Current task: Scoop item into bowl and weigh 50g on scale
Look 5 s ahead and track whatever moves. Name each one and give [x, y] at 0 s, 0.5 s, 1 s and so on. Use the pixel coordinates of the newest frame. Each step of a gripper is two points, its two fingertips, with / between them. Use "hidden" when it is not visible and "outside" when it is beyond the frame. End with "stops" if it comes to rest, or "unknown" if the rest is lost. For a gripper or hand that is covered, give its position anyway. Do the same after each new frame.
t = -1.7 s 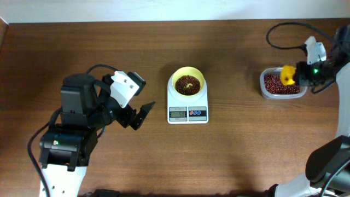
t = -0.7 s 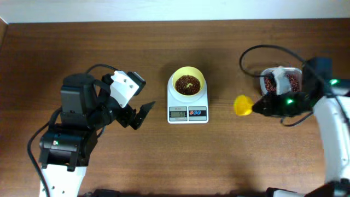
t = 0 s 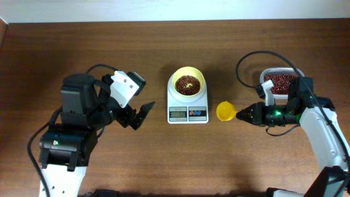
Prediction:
yellow measuring scoop: [236, 112] [243, 122] [251, 132] [257, 136] [263, 136] [265, 136] [260, 135] stops
robot's right gripper: [238, 115]/[238, 115] [235, 130]/[235, 130] [261, 133]/[261, 133] [253, 137]/[259, 143] [258, 126]/[270, 137] [265, 118]/[283, 128] [261, 111]/[277, 116] [260, 99]/[267, 99] [263, 96]/[265, 100] [239, 108]/[257, 108] [234, 117]/[261, 110]

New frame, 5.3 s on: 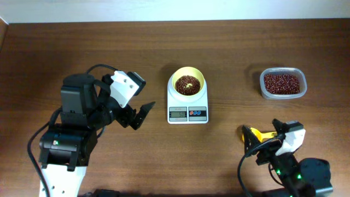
robot's left gripper: [130, 80]/[154, 103] [130, 80]/[154, 103] [130, 80]/[154, 103] [130, 80]/[154, 103] [130, 80]/[154, 103] [130, 80]/[154, 103] [130, 80]/[154, 103] [135, 107]/[157, 133] [115, 119]/[143, 130] [100, 119]/[129, 120] [98, 119]/[127, 120]
robot's right gripper: [244, 126]/[272, 120] [257, 120]/[289, 117] [251, 117]/[283, 112] [246, 118]/[276, 113] [252, 120]/[282, 117] stops

